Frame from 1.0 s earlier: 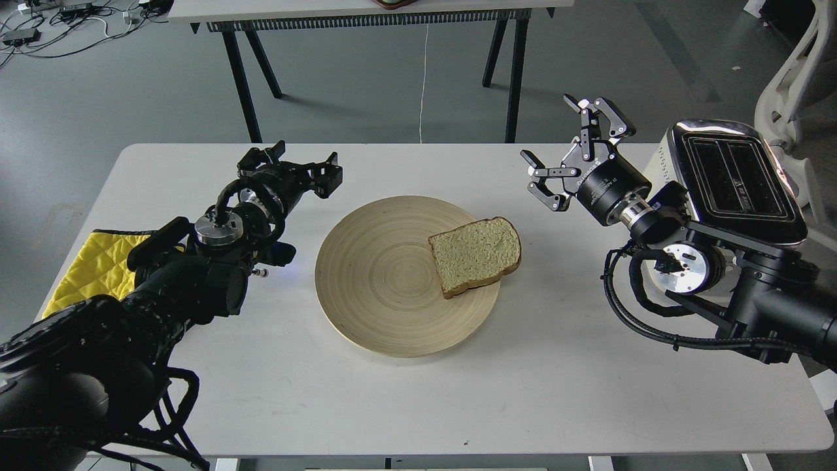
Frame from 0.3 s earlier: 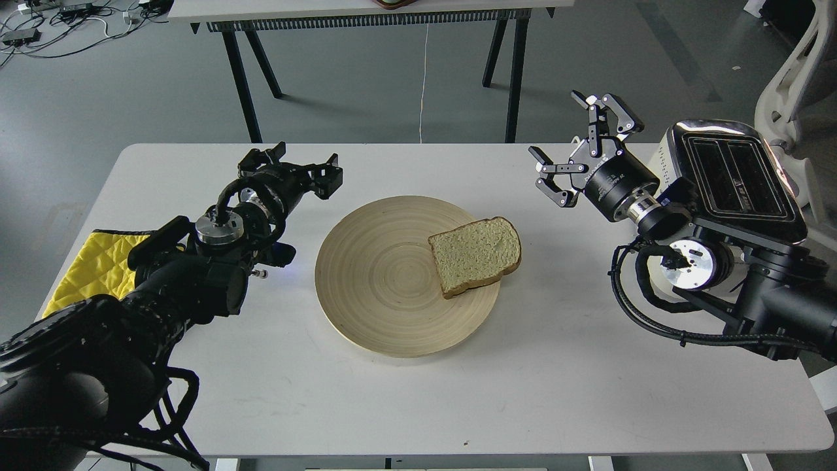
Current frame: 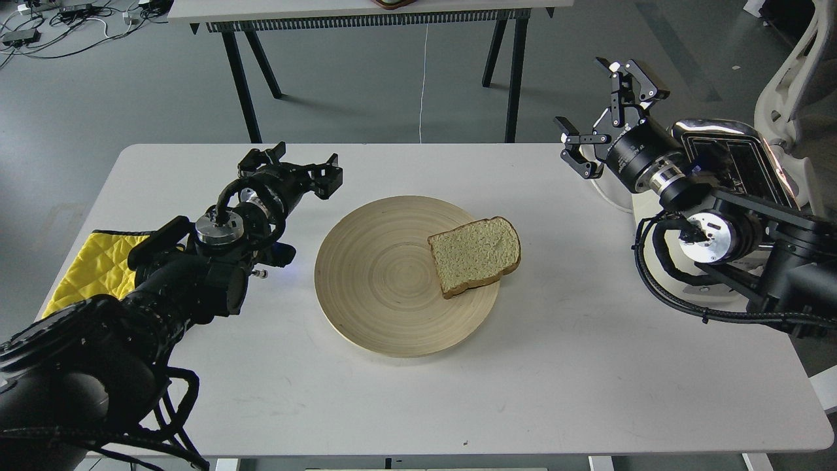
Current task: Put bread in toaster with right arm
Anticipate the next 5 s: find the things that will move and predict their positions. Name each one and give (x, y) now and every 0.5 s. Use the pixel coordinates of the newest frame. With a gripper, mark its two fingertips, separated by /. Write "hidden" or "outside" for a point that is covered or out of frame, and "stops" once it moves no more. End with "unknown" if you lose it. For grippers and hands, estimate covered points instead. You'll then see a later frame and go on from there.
slice of bread: (475, 255) (475, 255) (475, 255) (475, 255) (475, 255) (475, 255) (472, 255) (473, 253) (516, 182) (655, 47) (784, 58)
robot's right gripper: (594, 60)/(558, 115) (555, 90)/(561, 137) (526, 188)/(545, 224) (509, 215)/(529, 245) (505, 222)/(524, 249) (501, 223)/(520, 250) (498, 223)/(517, 250) (498, 222)/(517, 249) (533, 147)/(548, 179) outside/(732, 21) outside

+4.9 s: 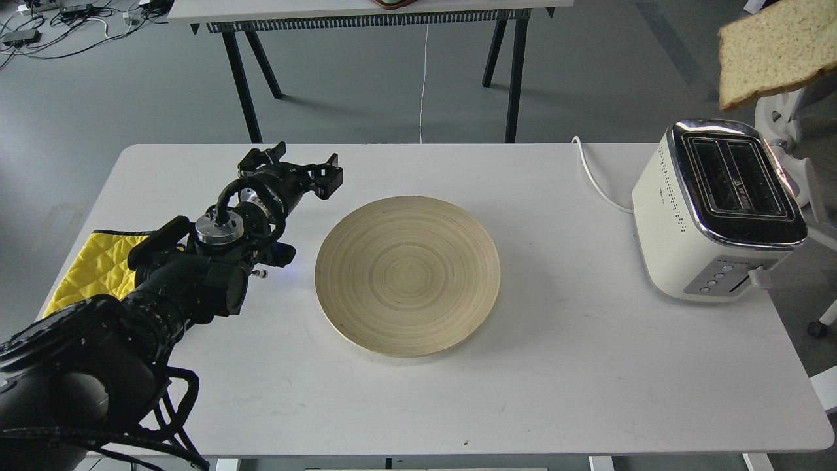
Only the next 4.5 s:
slice of bread: (782, 47) (794, 114) (787, 136) (777, 145) (766, 154) (752, 162) (726, 172) (726, 173) hidden (726, 173)
robot's right gripper: outside (836, 64)/outside (821, 87)/outside (803, 92)/(836, 119) (790, 109)/(825, 136) (767, 117)/(800, 143) (763, 111)/(793, 140) outside/(702, 25) (588, 15)/(567, 75) (551, 94)/(521, 145)

